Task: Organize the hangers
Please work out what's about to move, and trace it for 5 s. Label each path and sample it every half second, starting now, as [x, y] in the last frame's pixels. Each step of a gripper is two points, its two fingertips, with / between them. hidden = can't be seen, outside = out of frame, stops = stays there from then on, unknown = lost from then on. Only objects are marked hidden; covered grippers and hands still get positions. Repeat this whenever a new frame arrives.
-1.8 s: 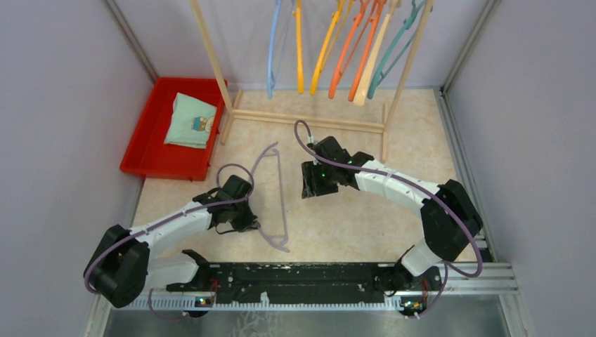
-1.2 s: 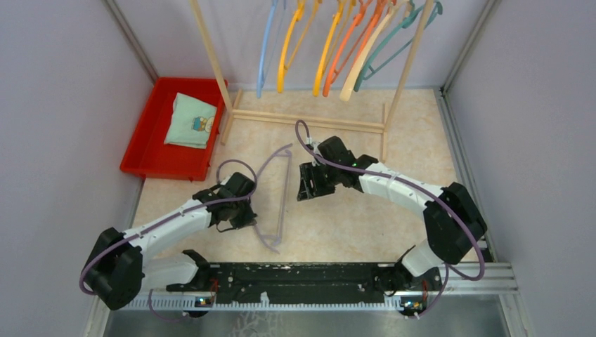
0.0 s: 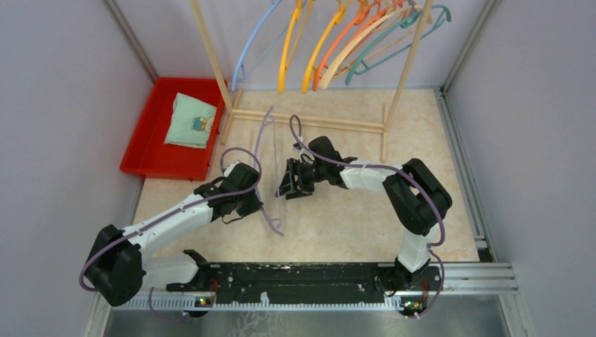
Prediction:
purple hanger: [268, 172] [275, 178] [280, 185] [281, 189] [276, 191] [269, 193] [267, 189] [268, 188] [270, 187] [273, 185] [276, 182]
robot's left gripper: [261, 207]/[261, 207] [264, 205]/[264, 205] [265, 205]/[265, 205] [263, 206]/[268, 204] [253, 209]/[271, 202] [244, 226]/[263, 219] [250, 222]/[271, 215] [260, 215]/[269, 210] [259, 207]/[259, 207] [269, 194]/[271, 193] [275, 187]/[276, 186]
robot's right gripper: [276, 195]/[285, 198] [304, 200]/[317, 202] [301, 190]/[311, 191] [294, 190]/[304, 189] [293, 189]/[294, 189] [283, 190]/[284, 190] [280, 186]/[280, 186] [281, 184]/[282, 184] [285, 189]/[285, 189] [282, 189]/[283, 189] [279, 192]/[290, 193]

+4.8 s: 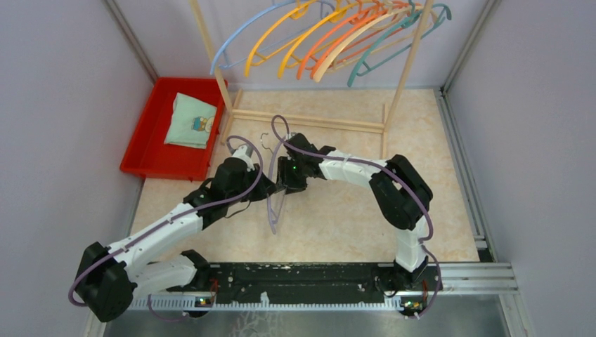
purple hanger: [277, 183] [274, 181] [247, 158] [212, 133] [201, 118] [214, 112] [225, 90] [241, 67] [247, 64] [241, 68] [213, 68]
robot's left gripper: [276, 187]/[278, 187] [264, 189]/[266, 188] [241, 166]/[243, 166] [211, 142]/[214, 142] [201, 131]/[204, 131] [210, 129]/[213, 129] [209, 130]/[212, 131] [233, 79]/[235, 79] [242, 66]/[244, 66] [223, 84]/[226, 84] [204, 90]/[207, 91]
robot's right gripper: [275, 192]/[285, 193] [297, 174]/[308, 176] [324, 167]/[336, 167] [336, 168]/[349, 167] [339, 164]/[351, 163] [338, 166]/[351, 165] [336, 167]/[349, 166] [338, 160]/[351, 159] [339, 159]/[353, 158] [339, 160]/[352, 159] [334, 162]/[347, 161]

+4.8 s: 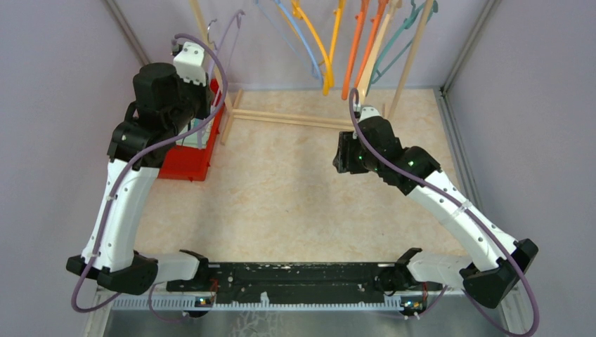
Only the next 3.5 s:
purple hanger: [216, 74] [209, 59] [229, 34] [241, 28] [247, 37] [249, 39] [250, 38] [263, 39]
robot's left gripper: [208, 93]/[211, 93] [212, 61]/[215, 62] [235, 46]/[238, 46] [248, 42]/[250, 42] [250, 39]/[252, 39] [247, 41]/[260, 43] [227, 48]/[250, 49] [215, 94]/[240, 98]
robot's right gripper: [335, 161]/[348, 160] [334, 161]/[347, 160] [337, 159]/[350, 158] [340, 157]/[353, 157] [344, 155]/[357, 155] [344, 152]/[360, 153] [338, 152]/[367, 152] [341, 167]/[370, 164]

